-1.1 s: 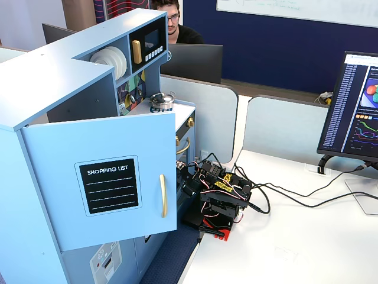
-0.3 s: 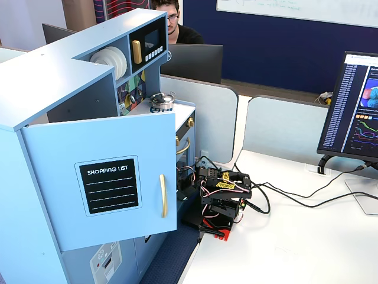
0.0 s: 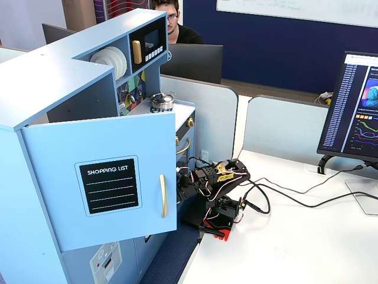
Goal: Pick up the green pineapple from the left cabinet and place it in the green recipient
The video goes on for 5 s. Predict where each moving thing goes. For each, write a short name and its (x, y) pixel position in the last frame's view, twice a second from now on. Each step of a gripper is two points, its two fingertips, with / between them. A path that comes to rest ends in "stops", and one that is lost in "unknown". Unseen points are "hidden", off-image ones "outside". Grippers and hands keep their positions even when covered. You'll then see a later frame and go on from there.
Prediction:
green toy pineapple: hidden hidden hidden hidden hidden hidden hidden hidden (133, 111) (123, 108) hidden
black robot gripper: (150, 196)/(152, 203) (135, 178)/(136, 193) (124, 177)/(124, 193) (115, 179)/(114, 194) (109, 180)/(108, 191) (112, 175)/(111, 183) (132, 161)/(131, 169) (147, 135)/(145, 143) (135, 112)/(131, 118) (129, 117)/(126, 123) (141, 136)/(139, 143)

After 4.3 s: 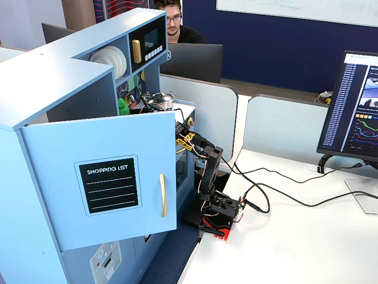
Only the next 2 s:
black robot gripper: (125, 109)/(121, 115) (137, 128)/(134, 135) (149, 148)/(147, 154) (158, 169)/(158, 175) (164, 191)/(166, 195)

